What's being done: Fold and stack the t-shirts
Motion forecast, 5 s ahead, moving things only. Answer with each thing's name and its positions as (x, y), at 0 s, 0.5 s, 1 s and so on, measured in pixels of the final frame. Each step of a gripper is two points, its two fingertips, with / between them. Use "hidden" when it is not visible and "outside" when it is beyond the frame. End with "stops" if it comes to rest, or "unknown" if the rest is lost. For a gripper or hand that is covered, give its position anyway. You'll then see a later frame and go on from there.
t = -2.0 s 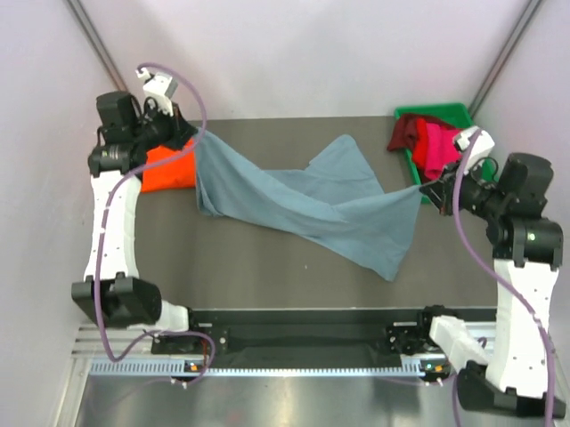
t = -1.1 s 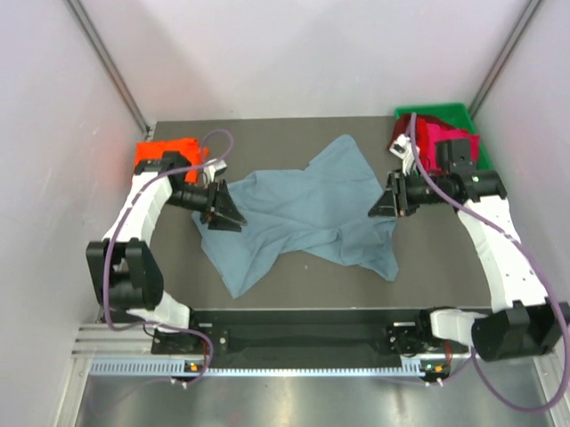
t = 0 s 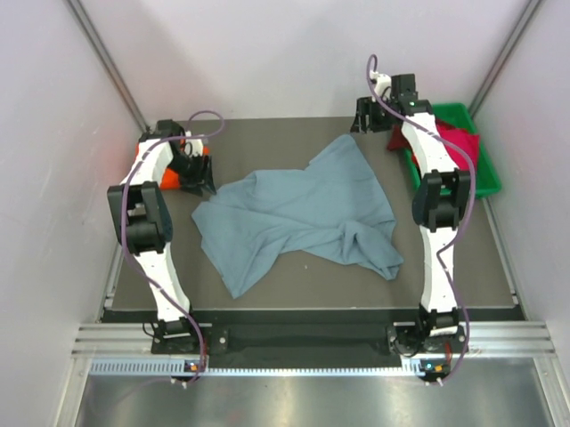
blue-grey t-shirt: (301, 214) (301, 214) (301, 214) (301, 214) (301, 214) (303, 215) (323, 210) (330, 208) stops
robot's left gripper: (203, 195)/(216, 193) (201, 198)/(214, 196) (208, 204)/(220, 202) (208, 207)/(219, 205) (203, 204)/(215, 201) (202, 201)/(215, 199) (201, 201)/(215, 198) (220, 186)/(230, 184) (223, 199)/(223, 199) (216, 219)/(216, 219) (204, 206)/(215, 202)
robot's right gripper: (351, 132)/(367, 129) (350, 144)/(366, 143) (343, 155)/(357, 154) (352, 155)/(352, 155) (356, 161)/(371, 160) (368, 165)/(368, 165) (410, 161)/(411, 161) (400, 162)/(400, 162) (400, 162)/(400, 162) (399, 162)/(400, 162) (395, 169)/(395, 169)

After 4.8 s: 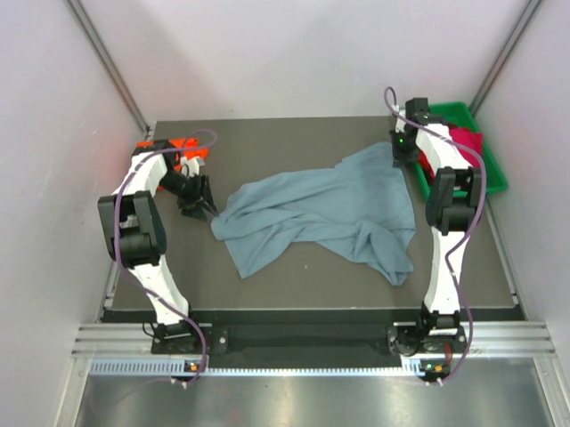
blue-grey t-shirt: (330, 213) (330, 213) (330, 213) (327, 213) (319, 198) (326, 206) (330, 212) (330, 212) (330, 212) (308, 193) (305, 188)
robot's left gripper: (208, 219)/(218, 215) (210, 213)/(220, 208) (220, 218)/(226, 213) (219, 198)/(219, 198) (211, 172)/(211, 172) (237, 237)/(245, 230) (219, 204)/(227, 199) (222, 197)/(230, 193) (241, 196)/(241, 196) (211, 148)/(211, 148) (203, 146)/(203, 146)
robot's right gripper: (396, 166)/(396, 166) (395, 168)/(395, 168) (393, 168)/(393, 168) (388, 162)/(388, 162) (408, 139)/(408, 139) (406, 157)/(406, 157) (406, 157)/(406, 157) (406, 157)/(406, 157) (405, 157)/(405, 157) (408, 147)/(408, 147) (411, 132)/(411, 132)

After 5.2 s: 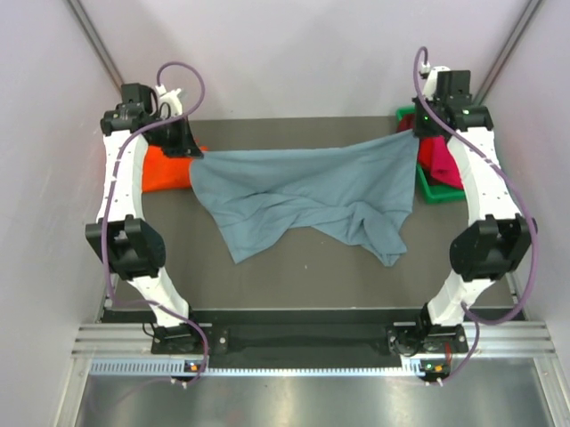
blue-grey t-shirt: (310, 190) (299, 147) (303, 120) (313, 129) (348, 171) (347, 207) (323, 229) stops
robot's left gripper: (202, 156)/(202, 156) (183, 97)/(183, 97) (165, 58)/(165, 58) (139, 70)/(139, 70) (96, 81)/(96, 81) (128, 96)/(128, 96) (207, 160)/(207, 160) (211, 146)/(211, 146) (198, 142)/(208, 144) (215, 152)/(225, 153) (217, 153)/(227, 153)
robot's right gripper: (417, 131)/(417, 131) (435, 71)/(435, 71) (452, 55)/(452, 55) (499, 51)/(500, 51) outside (568, 62)/(568, 62) (431, 115)/(432, 114) (392, 117)/(392, 117) (393, 112)/(393, 112) (387, 117)/(387, 117) (379, 125)/(379, 125)

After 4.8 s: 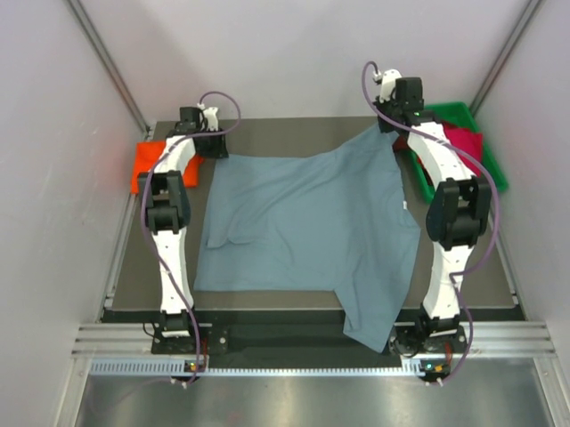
blue-grey t-shirt: (320, 229) (320, 229) (320, 229) (317, 230) (314, 232) (314, 236) (315, 240) stops
robot's left gripper: (218, 156)/(228, 157) (217, 155)/(227, 155) (220, 156)/(220, 156) (204, 133)/(204, 133) (209, 147)/(209, 147) (201, 159)/(201, 159) (198, 168)/(198, 168) (201, 195)/(201, 195) (196, 203)/(202, 201) (198, 184)/(205, 181) (222, 194)/(227, 192)
robot's right gripper: (380, 122)/(380, 122) (377, 129)/(378, 129) (377, 129)/(377, 129) (392, 124)/(392, 124) (395, 150)/(395, 150) (399, 163)/(399, 163) (401, 179)/(401, 179) (398, 195)/(398, 195) (391, 210)/(394, 208) (378, 181)/(394, 173) (371, 191)/(385, 185)

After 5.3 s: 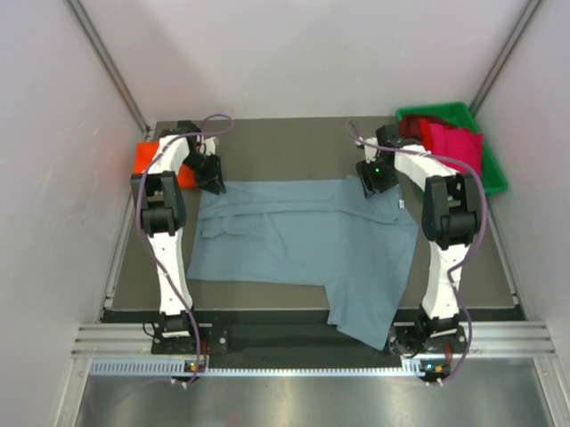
blue-grey t-shirt: (315, 244) (315, 244) (315, 244) (315, 244) (315, 244) (315, 243) (316, 236) (317, 224) (318, 217) stops
robot's left gripper: (220, 193)/(225, 192) (219, 188)/(224, 187) (213, 181)/(224, 179) (197, 186)/(209, 184) (201, 193)/(213, 190) (205, 192)/(206, 192) (206, 188)/(206, 188) (210, 176)/(210, 176) (208, 167)/(215, 166) (192, 129)/(217, 127) (199, 126)/(209, 124)
robot's right gripper: (367, 196)/(380, 191) (363, 181)/(376, 175) (367, 176)/(381, 171) (400, 164)/(418, 161) (392, 180)/(408, 178) (396, 187)/(396, 187) (395, 178)/(395, 178) (393, 164)/(394, 164) (386, 158)/(398, 156) (385, 119)/(410, 112) (359, 126)/(385, 116)

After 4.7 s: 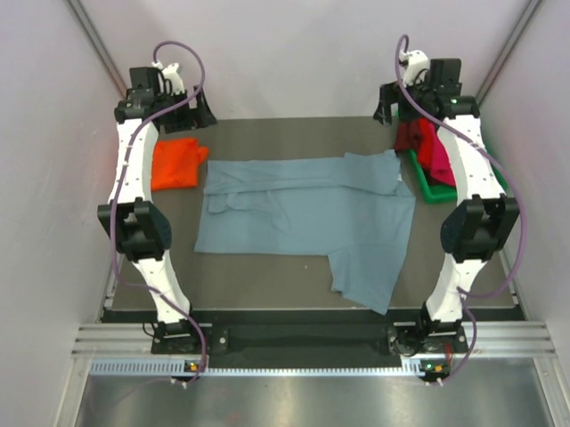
robot's left gripper: (192, 128)/(217, 123) (192, 126)/(217, 122) (230, 156)/(251, 154) (244, 181)/(263, 176) (245, 181)/(264, 177) (249, 182)/(268, 178) (246, 182)/(266, 178) (245, 181)/(265, 177) (230, 174)/(251, 171) stops
robot's right gripper: (374, 117)/(400, 108) (357, 124)/(382, 115) (350, 148)/(372, 141) (346, 152)/(365, 145) (335, 151)/(350, 144) (338, 151)/(351, 145) (344, 154)/(349, 151) (347, 154)/(347, 154) (351, 151)/(351, 151) (335, 161)/(349, 153) (338, 163)/(348, 157)

